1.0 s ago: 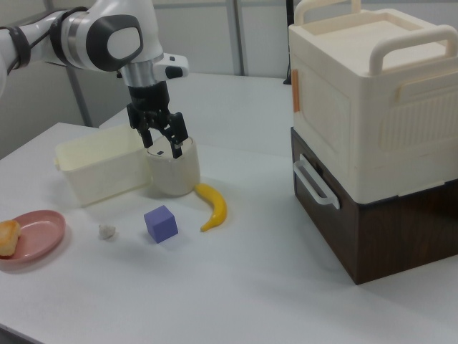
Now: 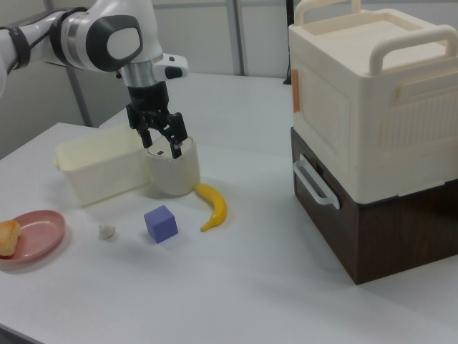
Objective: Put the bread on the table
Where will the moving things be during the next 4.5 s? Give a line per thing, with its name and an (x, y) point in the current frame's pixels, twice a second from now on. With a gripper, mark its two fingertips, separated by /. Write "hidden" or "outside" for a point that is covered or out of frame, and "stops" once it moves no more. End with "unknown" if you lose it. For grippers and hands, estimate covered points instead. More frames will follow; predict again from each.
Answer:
golden bread roll: (6, 238) (6, 238) (6, 238) (6, 238) (10, 235) (20, 227) (30, 220) (50, 219) (83, 225) (115, 232)
gripper: (177, 157)/(151, 148) (167, 157)/(139, 150) (99, 161)/(68, 157) (52, 184)/(20, 182) (20, 212)/outside (17, 232)/outside (18, 230)/outside (94, 205)/(75, 205) (158, 201)/(126, 198) (185, 168)/(150, 164)

